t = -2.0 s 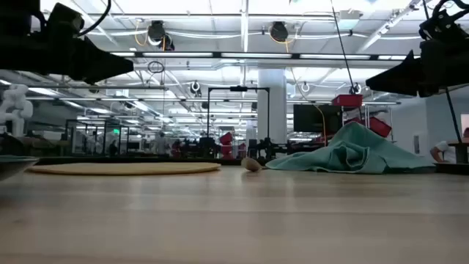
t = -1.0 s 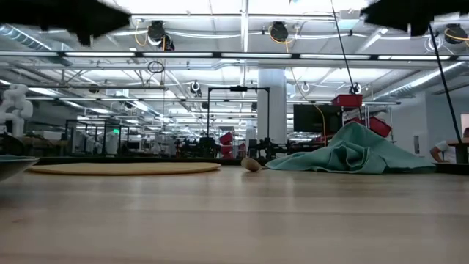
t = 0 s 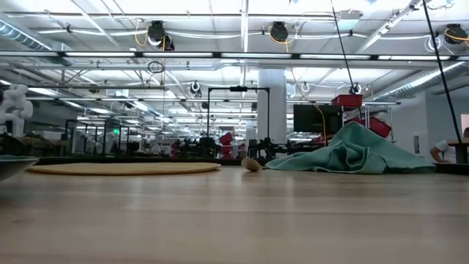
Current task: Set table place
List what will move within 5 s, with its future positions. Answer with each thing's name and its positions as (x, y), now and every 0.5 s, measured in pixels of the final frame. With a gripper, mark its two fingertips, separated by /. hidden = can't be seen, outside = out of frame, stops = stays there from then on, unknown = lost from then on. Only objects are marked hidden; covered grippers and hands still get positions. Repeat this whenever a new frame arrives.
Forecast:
round woven placemat: (124, 169) (124, 169) (124, 169) (124, 169) (124, 169) (124, 169) (124, 169) (122, 169) (144, 162) (165, 155) (191, 146)
glazed ceramic plate: (9, 167) (9, 167) (9, 167) (9, 167) (9, 167) (9, 167) (16, 171) (22, 172) stops
wooden utensil: (251, 164) (251, 164) (251, 164) (251, 164) (251, 164) (251, 164) (251, 164) (251, 164) (256, 165) (261, 165) (265, 166)
robot's left gripper: outside (164, 25)/(169, 22) (133, 83)/(134, 82) (121, 130)/(118, 135) (98, 151)/(90, 158) (99, 177)/(91, 192) (105, 181)/(102, 191) (105, 180)/(105, 180) (149, 142)/(149, 142) (198, 113)/(198, 113) (261, 123)/(261, 123)
robot's right gripper: outside outside/(345, 2) outside outside outside outside outside outside outside outside outside

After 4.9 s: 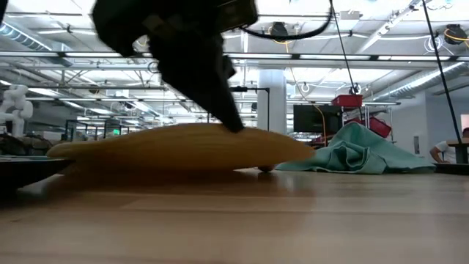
round woven placemat: (182, 150) (230, 133) (278, 117) (277, 142) (265, 214) (265, 214) (265, 214) (261, 214) (252, 215) (247, 216) (243, 217)
glazed ceramic plate: (22, 172) (22, 172) (22, 172) (22, 172) (22, 172) (22, 172) (22, 172) (21, 172) (20, 172) (18, 167) (22, 140)
wooden utensil: (265, 166) hidden hidden hidden (277, 166) stops
robot's left gripper: (243, 129)/(243, 129) (325, 117)/(325, 117) (363, 26)/(363, 26) (351, 73)/(346, 61) (332, 104)/(303, 49) (234, 2)/outside outside outside outside outside outside
robot's right gripper: outside outside outside outside outside outside/(320, 21) (222, 59)/(227, 93) (92, 123)/(112, 154) (29, 139)/(58, 168) (42, 179)/(46, 182) (35, 130)/(35, 130)

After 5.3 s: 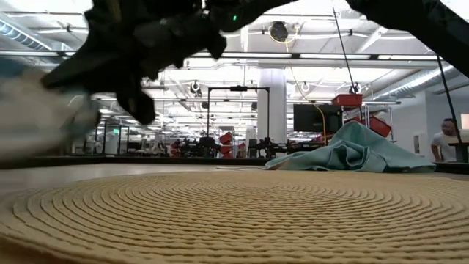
round woven placemat: (243, 217) (249, 216) (262, 214) (272, 212) (279, 210) stops
glazed ceramic plate: (29, 114) (98, 160) (183, 128) (235, 131) (265, 160) (264, 171) (262, 175) stops
robot's left gripper: outside outside outside outside outside outside outside (146, 44)/(148, 48) (190, 61)/(193, 55) (208, 77)/(210, 70) (211, 78)/(213, 69)
robot's right gripper: (48, 76)/(48, 76) (144, 109)/(144, 109) (197, 81)/(197, 81) (245, 123)/(245, 123) (248, 134)/(248, 137) (251, 138)/(252, 142) (267, 81)/(267, 84) (324, 103)/(324, 105) (350, 119)/(351, 122) (340, 136)/(342, 139) (339, 156)/(341, 158)

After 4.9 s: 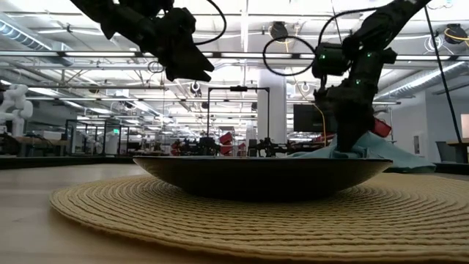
robot's left gripper: (211, 79)/(213, 70) (211, 78)/(212, 69) (212, 77)/(212, 68) (211, 78)/(212, 69) (210, 80)/(210, 71) (207, 83)/(208, 74) (207, 84)/(207, 75) stops
robot's right gripper: (339, 154)/(342, 155) (339, 145)/(340, 146) (338, 149)/(341, 149) (335, 157)/(339, 151) (338, 160)/(340, 152) (312, 158)/(315, 151) (310, 157)/(314, 150) (320, 173)/(323, 164) (306, 148)/(311, 140) (324, 161)/(327, 151) (322, 164)/(323, 155)

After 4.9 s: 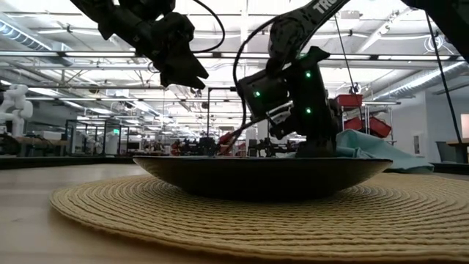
teal cloth napkin: (355, 155) (355, 155) (355, 155) (355, 155) (350, 153) (326, 138) (310, 128) (308, 131) stops
robot's left gripper: (205, 87)/(207, 78) (204, 87)/(206, 78) (201, 91)/(202, 82) (202, 90)/(203, 81) (202, 89)/(203, 81) (210, 85)/(213, 78) (235, 99)/(239, 91) (246, 112)/(250, 105) (246, 143)/(251, 138) (257, 147)/(262, 143) (252, 152)/(258, 150)
robot's right gripper: (327, 168)/(328, 158) (307, 154)/(309, 147) (312, 152)/(313, 144) (333, 163)/(332, 155) (329, 157)/(329, 157) (318, 90)/(318, 90) (309, 76)/(309, 76) (305, 84)/(305, 84) (298, 84)/(298, 84) (298, 83)/(298, 83) (299, 79)/(299, 79)

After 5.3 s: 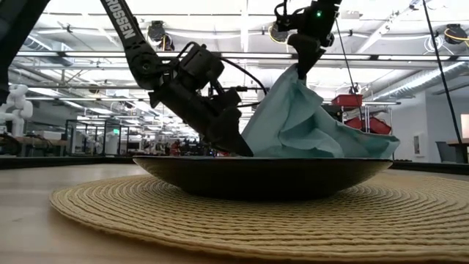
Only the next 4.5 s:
teal cloth napkin: (306, 131) (306, 131) (306, 130) (301, 131) (287, 136) (273, 140) (264, 143) (259, 144) (255, 146) (255, 146)
robot's left gripper: (246, 157)/(251, 157) (243, 159)/(246, 159) (246, 158)/(246, 158) (237, 133)/(237, 133) (206, 101)/(206, 101) (195, 103)/(195, 103) (178, 114)/(178, 114) stops
robot's right gripper: (300, 79)/(300, 79) (302, 73)/(302, 73) (304, 70)/(304, 70) (313, 73)/(313, 73) (323, 91)/(323, 91) (318, 118)/(318, 118) (311, 117)/(312, 119) (316, 138)/(317, 140) (311, 135)/(316, 139) (322, 167)/(328, 163)

